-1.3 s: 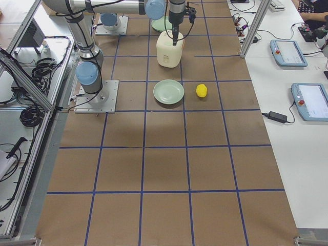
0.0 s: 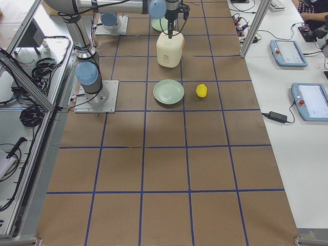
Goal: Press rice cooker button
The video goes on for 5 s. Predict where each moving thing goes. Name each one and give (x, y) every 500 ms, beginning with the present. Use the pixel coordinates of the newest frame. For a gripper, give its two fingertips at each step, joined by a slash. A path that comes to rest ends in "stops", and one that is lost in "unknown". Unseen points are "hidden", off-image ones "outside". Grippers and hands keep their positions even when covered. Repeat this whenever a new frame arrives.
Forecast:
cream rice cooker lid: (170, 39) (170, 39) (170, 39) (170, 39) (170, 39) (170, 39) (170, 39) (170, 39) (171, 34) (173, 22) (173, 22)
black robot gripper: (170, 38)/(170, 37) (170, 39)/(170, 38) (169, 40)/(169, 39) (169, 41)/(169, 40) (169, 42)/(169, 41) (169, 43)/(169, 42) (169, 44)/(169, 43) (169, 44)/(169, 43) (175, 40)/(175, 39) (186, 37)/(186, 36) (185, 37)/(185, 36)

